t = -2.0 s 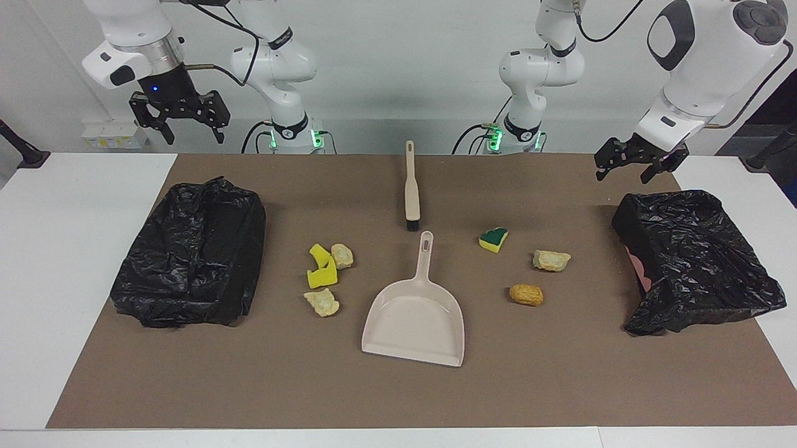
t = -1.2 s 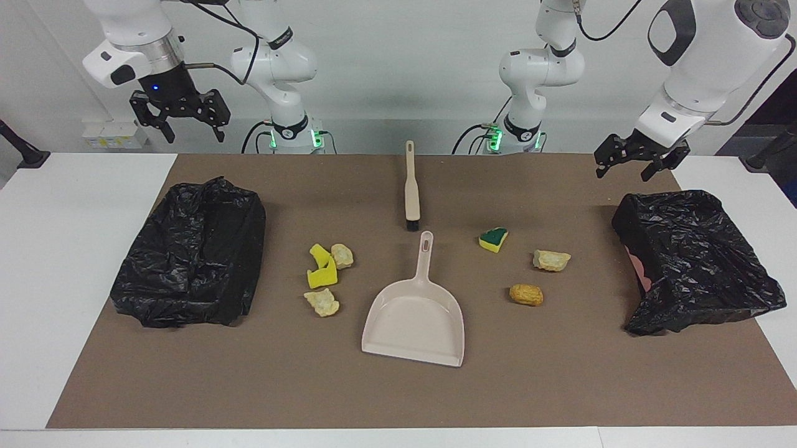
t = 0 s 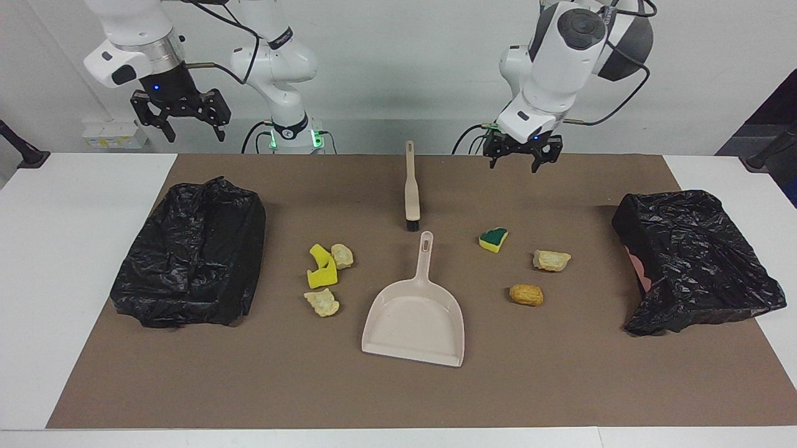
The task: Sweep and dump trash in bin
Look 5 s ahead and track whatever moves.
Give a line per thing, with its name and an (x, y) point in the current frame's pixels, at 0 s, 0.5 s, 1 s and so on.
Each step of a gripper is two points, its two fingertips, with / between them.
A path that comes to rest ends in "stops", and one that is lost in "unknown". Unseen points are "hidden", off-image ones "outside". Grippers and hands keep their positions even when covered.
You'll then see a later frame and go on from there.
beige hand brush: (411, 190) (411, 190) (411, 190) (411, 190) (411, 191) (410, 191) (424, 193) (465, 200) (521, 212) (573, 228) (588, 241)
robot's left gripper: (493, 166)/(532, 170) (440, 162)/(475, 165) (408, 168)/(440, 169) (396, 164)/(425, 166) (395, 165)/(424, 167) (402, 172)/(416, 173) (411, 171)/(420, 171) (449, 171)/(457, 169) (500, 187)/(508, 184) (554, 204)/(563, 202) (572, 220)/(580, 219)
robot's right gripper: (174, 139)/(220, 138) (174, 139)/(220, 138) (175, 139)/(220, 138) (175, 138)/(221, 138) (175, 138)/(221, 138) (176, 135)/(222, 134) (176, 134)/(222, 133) (202, 142)/(247, 139) (297, 203)/(338, 201) (387, 233)/(423, 236) (404, 261)/(439, 264)

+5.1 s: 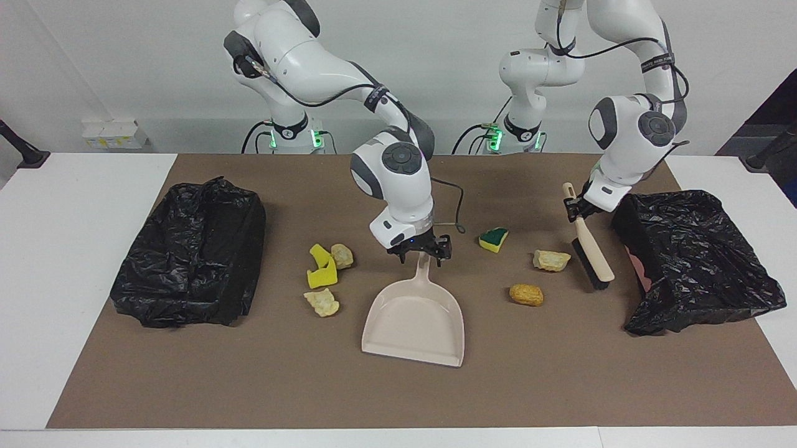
beige hand brush: (589, 244) (556, 244) (545, 252) (557, 268) (550, 302) (546, 295) (543, 276) (528, 257) (489, 241) (453, 226) (473, 227)
beige dustpan: (415, 312) (412, 311) (409, 286) (407, 243) (423, 233) (429, 230) stops
green and yellow sponge: (493, 239) (493, 239) (493, 239) (493, 239) (493, 239) (493, 239) (493, 239) (490, 234) (481, 224) (451, 208) (453, 209)
pale oblong bread chunk: (552, 260) (530, 262) (513, 264) (513, 264) (513, 264) (513, 264) (511, 260) (500, 249) (473, 238) (433, 222) (433, 223)
golden brown bread roll: (527, 295) (527, 295) (527, 295) (528, 296) (528, 313) (523, 306) (514, 286) (499, 271) (464, 259) (419, 237) (418, 238)
robot's left gripper: (572, 221)/(580, 219) (546, 221)/(555, 222) (540, 220)/(550, 221) (552, 237)/(562, 239) (553, 272)/(563, 276) (564, 265)/(573, 271) (561, 244)/(569, 250) (546, 228)/(554, 232) (500, 213)/(508, 217) (461, 197)/(469, 201) (474, 197)/(482, 200)
robot's right gripper: (404, 261)/(438, 265) (416, 263)/(428, 264) (400, 239)/(412, 239) (363, 199)/(373, 193) (375, 211)/(381, 202) (385, 209)/(389, 200) stops

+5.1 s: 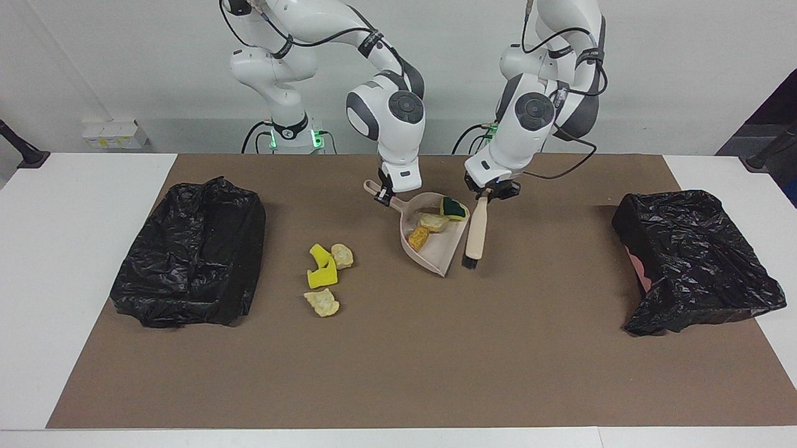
beige hand brush: (477, 228) (505, 234) (484, 217) (458, 205) (446, 198) stops
beige dustpan: (430, 228) (398, 229) (309, 220) (219, 210) (171, 211) (161, 213) (161, 210) (181, 197) (248, 194) (332, 228) (403, 278)
green and yellow sponge: (453, 209) (425, 212) (344, 199) (255, 188) (207, 191) (204, 196) (215, 201) (220, 204) hidden (220, 204) (220, 204)
pale oblong bread chunk: (433, 223) (404, 224) (318, 213) (228, 203) (185, 206) (198, 215) (215, 223) (217, 227) hidden (217, 227) (217, 227)
golden brown bread roll: (418, 238) (388, 240) (297, 234) (203, 224) (162, 227) (194, 239) (224, 249) stops
robot's left gripper: (479, 199)/(488, 202) (497, 204)/(506, 205) (478, 193)/(486, 193) (445, 180)/(453, 180) (436, 183)/(454, 182) (473, 207)/(504, 208) (530, 232)/(565, 236) (584, 213)/(621, 217) (601, 183)/(643, 186) (600, 174)/(642, 177) (599, 174)/(641, 177)
robot's right gripper: (385, 205)/(390, 197) (352, 203)/(358, 195) (258, 199)/(264, 189) (151, 186)/(158, 176) (99, 186)/(107, 176) (95, 192)/(100, 180) (96, 188)/(100, 177) (108, 157)/(113, 146) (203, 146)/(214, 139) (322, 170)/(334, 168) (396, 223)/(409, 223)

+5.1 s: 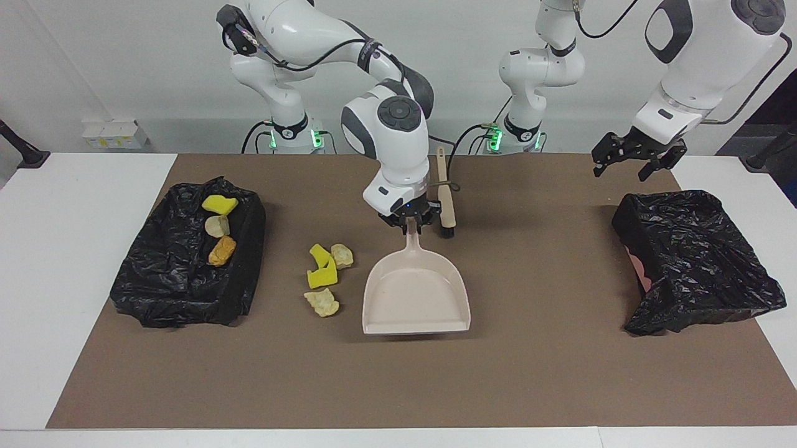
beige hand brush: (445, 197) (445, 197) (445, 197) (445, 197) (445, 197) (445, 197) (445, 197) (445, 197) (440, 196) (405, 199) (352, 219)
beige dustpan: (416, 287) (442, 310) (445, 311) (447, 311) (447, 311) (447, 311) (447, 311) (447, 311) (450, 311) (463, 315) (480, 320)
robot's left gripper: (599, 174)/(641, 177) (598, 174)/(639, 177) (596, 174)/(638, 177) (595, 175)/(637, 179) (551, 206)/(592, 210) (487, 238)/(525, 239) (447, 256)/(483, 256) (429, 260)/(463, 260) (439, 263)/(451, 263) (454, 264)/(466, 264) (475, 269)/(487, 270)
robot's right gripper: (404, 232)/(417, 231) (433, 257)/(445, 256) (434, 262)/(449, 261) (425, 215)/(462, 211) (426, 164)/(458, 158) (428, 169)/(457, 163) (424, 171)/(452, 166) (431, 172)/(444, 169) (426, 170)/(434, 168) (393, 167)/(402, 166) (338, 182)/(348, 183)

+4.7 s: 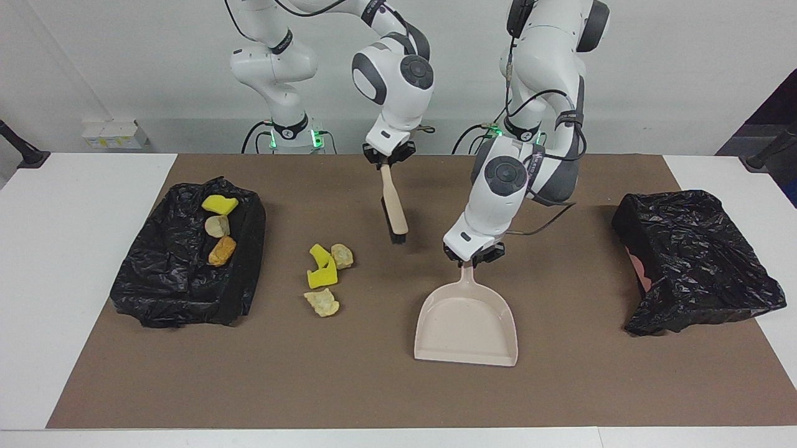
beige hand brush: (392, 200) (334, 227) (288, 273) (302, 272) (326, 255) (316, 239) (308, 231) (319, 235) (354, 228) (399, 218) (382, 211)
beige dustpan: (467, 316) (485, 322) (499, 324) (504, 325) (499, 316) (472, 288) (462, 277) (452, 261) (442, 250) stops
small yellow sponge piece: (320, 255) (320, 255) (320, 255) (324, 253) (340, 247) (346, 243) (346, 243) (347, 243) (370, 241) (421, 235) (426, 235)
larger yellow sponge piece: (323, 275) (323, 275) (323, 275) (329, 272) (354, 263) (364, 262) (360, 263) (360, 263) (372, 261) (414, 261) (418, 266)
small round bread piece: (341, 256) (341, 256) (341, 256) (346, 254) (363, 247) (369, 248) (370, 249) (370, 249) (387, 254) (433, 261) (436, 261)
pale jagged bread piece: (323, 302) (323, 302) (323, 302) (329, 301) (348, 295) stops
robot's left gripper: (461, 265)/(473, 266) (482, 270)/(494, 271) (495, 271)/(507, 272) (502, 271)/(514, 273) (497, 266)/(509, 268) (488, 232)/(500, 237) (500, 235)/(509, 244) (500, 240)/(504, 250) (486, 229)/(490, 239) (485, 221)/(489, 230) (484, 223)/(488, 232)
robot's right gripper: (377, 168)/(386, 168) (321, 193)/(331, 193) (275, 237)/(286, 236) (288, 238)/(297, 236) (321, 222)/(330, 221) (311, 198)/(321, 199) (303, 198)/(312, 198) (315, 203)/(324, 203) (348, 199)/(357, 198) (393, 189)/(401, 187) (370, 181)/(379, 179)

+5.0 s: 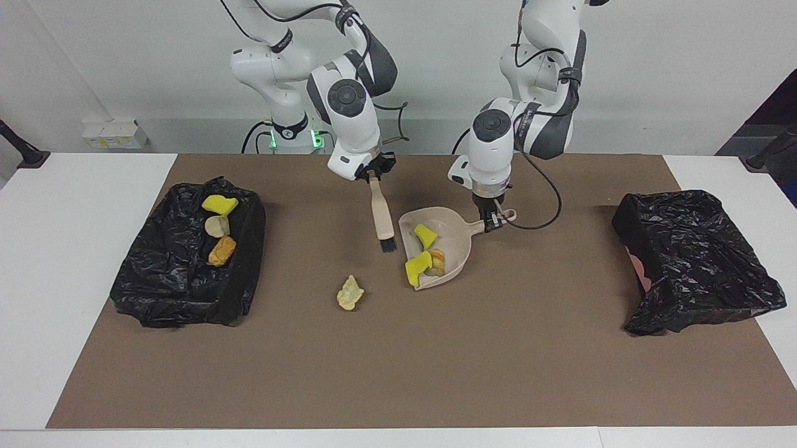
beige hand brush: (381, 210) (333, 254) (342, 272) (398, 231) (400, 216) (374, 191) (391, 181) (415, 182) (418, 187) (418, 191) (417, 194)
beige dustpan: (442, 245) (441, 245) (443, 238) (439, 239) (436, 240) (452, 250) (503, 254) (563, 251) (631, 233) (696, 222) (726, 227)
small yellow sponge piece: (426, 235) (426, 235) (428, 229) (431, 221) (431, 220) (447, 228) (497, 231) (558, 226) (628, 212) (693, 200) (721, 204)
larger yellow sponge piece: (418, 266) (422, 267) (428, 262) (434, 257) (435, 252) (447, 267) (498, 273) (558, 270) (624, 253) (686, 241) (712, 245)
small round bread piece: (436, 261) (439, 261) (443, 254) (447, 250) (446, 249) (463, 258) (515, 264) (577, 264) (644, 248) (709, 235) (737, 238)
pale jagged bread piece: (350, 294) (353, 291) (364, 280) (420, 238) (423, 233) (437, 244) (488, 247) (549, 242) (618, 225) (680, 214) (705, 218)
robot's left gripper: (484, 223)/(488, 232) (483, 220)/(488, 228) (484, 208)/(489, 216) (478, 210)/(484, 218) (476, 216)/(481, 224) (495, 227)/(500, 236) (544, 231)/(550, 241) (618, 231)/(624, 242) (692, 218)/(698, 229) (763, 205)/(770, 215) outside
robot's right gripper: (368, 182)/(377, 179) (294, 234)/(304, 232) (314, 238)/(323, 234) (372, 201)/(380, 197) (379, 185)/(388, 181) (362, 157)/(372, 156) (381, 145)/(390, 144) (410, 152)/(419, 152) (411, 158)/(419, 158) (411, 161)/(419, 161) (408, 164)/(416, 164)

